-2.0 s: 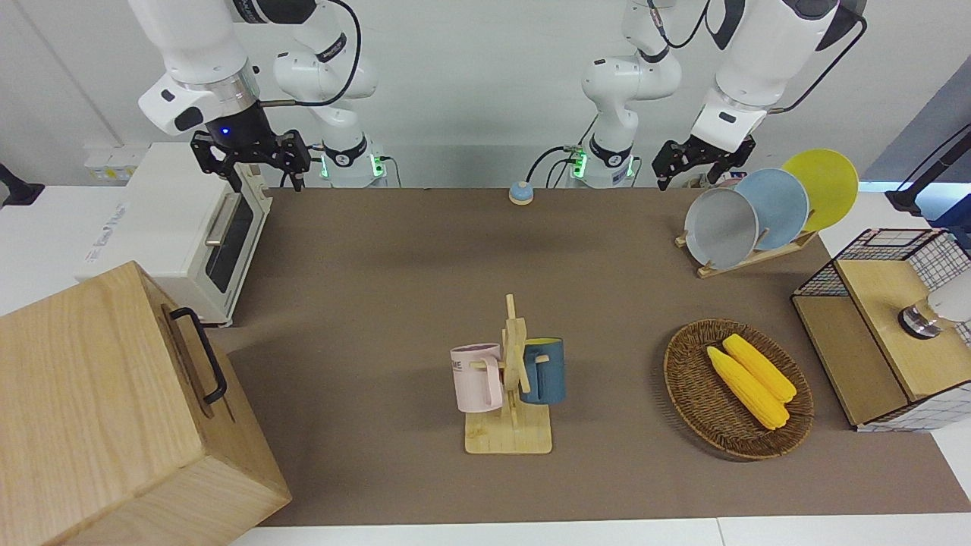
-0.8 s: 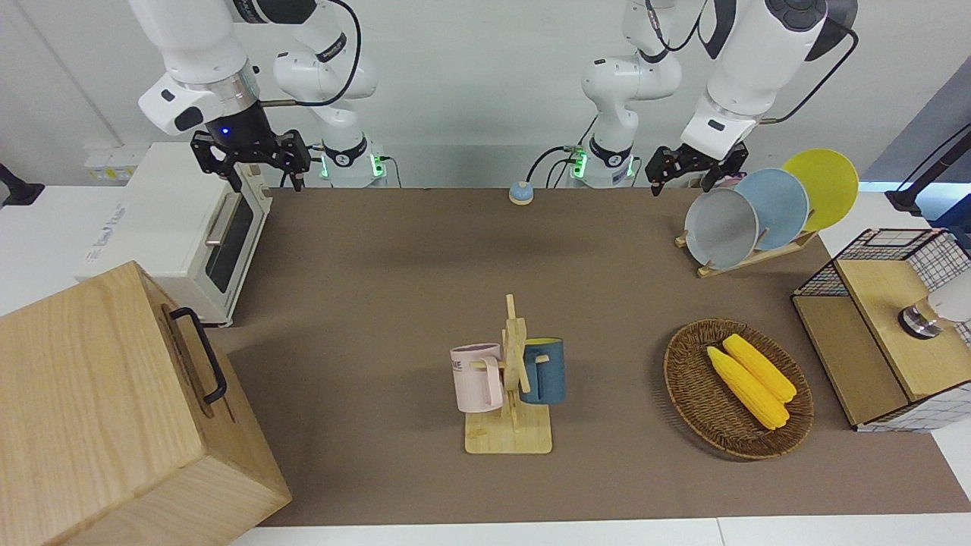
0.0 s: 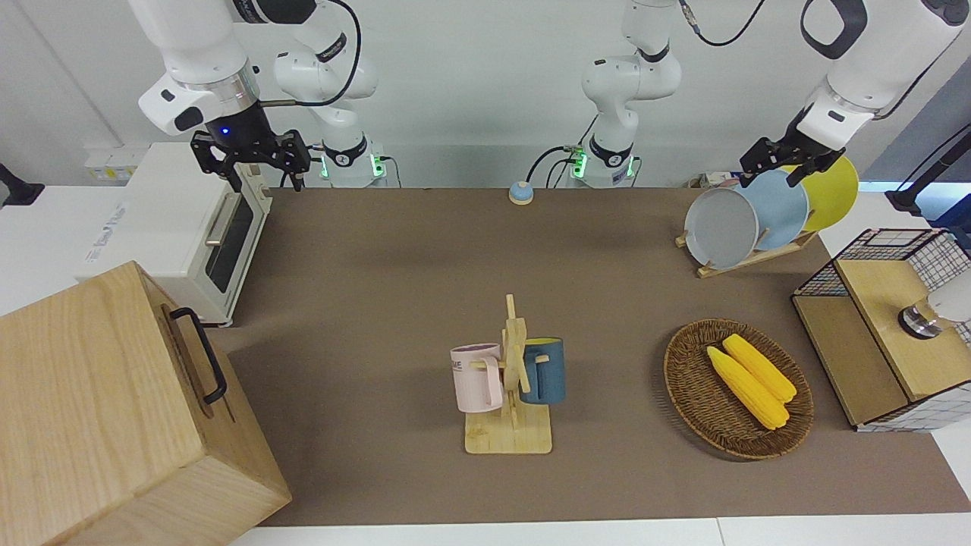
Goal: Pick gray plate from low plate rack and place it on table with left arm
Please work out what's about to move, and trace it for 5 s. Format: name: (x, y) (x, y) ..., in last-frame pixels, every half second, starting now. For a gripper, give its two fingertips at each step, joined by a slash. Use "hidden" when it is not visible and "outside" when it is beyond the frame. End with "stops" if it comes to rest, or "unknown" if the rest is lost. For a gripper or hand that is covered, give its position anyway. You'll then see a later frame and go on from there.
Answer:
gray plate: (721, 228) (721, 228) (721, 228) (721, 228) (721, 228) (721, 228) (721, 226) (723, 223) (737, 202) (706, 191) (673, 183)
robot's left gripper: (744, 183)/(788, 182) (751, 187)/(796, 185) (737, 196)/(780, 193) (729, 209)/(769, 206) (722, 217)/(761, 213) (728, 219)/(751, 216) (737, 218)/(741, 218) (738, 215)/(742, 215) (754, 191)/(758, 190) (742, 173)/(747, 172) (689, 171)/(693, 171)

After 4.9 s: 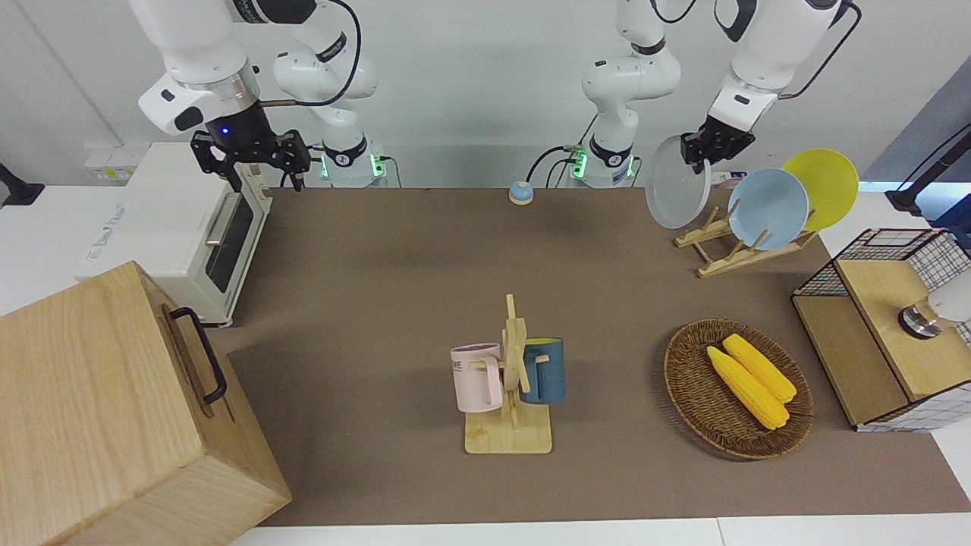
gray plate: (678, 182) (641, 193) (608, 203) (607, 215) (617, 225) (611, 232) (608, 239) (604, 246) stops
robot's left gripper: (697, 171)/(701, 171) (652, 176)/(655, 176) (627, 199)/(630, 200) (629, 212)/(631, 213) (641, 225)/(643, 226) (630, 231)/(632, 232) (624, 230)/(633, 235) (620, 223)/(646, 239) (629, 225)/(658, 240) (640, 218)/(676, 225) (658, 204)/(702, 203)

